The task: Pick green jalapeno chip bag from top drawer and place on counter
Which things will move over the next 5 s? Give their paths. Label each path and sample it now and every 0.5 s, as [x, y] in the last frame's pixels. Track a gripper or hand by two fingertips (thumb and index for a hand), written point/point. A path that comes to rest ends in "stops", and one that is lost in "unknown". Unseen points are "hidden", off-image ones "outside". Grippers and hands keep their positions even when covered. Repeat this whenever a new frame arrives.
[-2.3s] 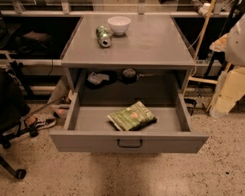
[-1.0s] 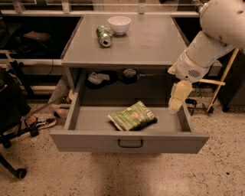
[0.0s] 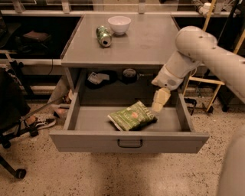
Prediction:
green jalapeno chip bag: [132, 117] [132, 117] [132, 117] [132, 117] [132, 117] [132, 117] [132, 117] [132, 117] [130, 117] [128, 118] [126, 118]
robot gripper: [155, 114]/[152, 82] [149, 111]/[146, 82] [145, 110]/[143, 83] [148, 113]/[144, 86] [149, 117]/[147, 88] [151, 121]/[150, 89] [143, 124]/[144, 94] [139, 127]/[142, 98] [134, 129]/[137, 103] [131, 130]/[135, 105] [127, 129]/[133, 106]

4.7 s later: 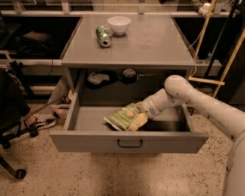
green jalapeno chip bag: [127, 118] [126, 119] [124, 121] [135, 108] [154, 81] [163, 51] [161, 24] [142, 29] [122, 43] stops
robot gripper: [129, 130]/[134, 105] [128, 129]/[132, 107] [128, 126]/[131, 111] [137, 113]/[142, 99] [155, 88]/[161, 75] [163, 58]/[170, 44] [159, 31]/[165, 16] [140, 34]/[145, 21] [120, 46]/[125, 35] stops
human hand: outside outside outside outside outside outside outside [10, 56]/[18, 62] [3, 70]/[16, 74] outside outside

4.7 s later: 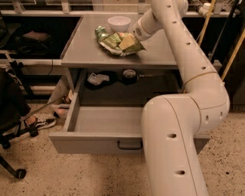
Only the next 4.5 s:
robot gripper: [119, 47]/[124, 36] [120, 47]/[124, 35] [118, 49]/[122, 35] [118, 47]/[124, 33] [131, 29]/[137, 16] [144, 12]/[150, 1] outside outside outside [167, 32]/[176, 8]

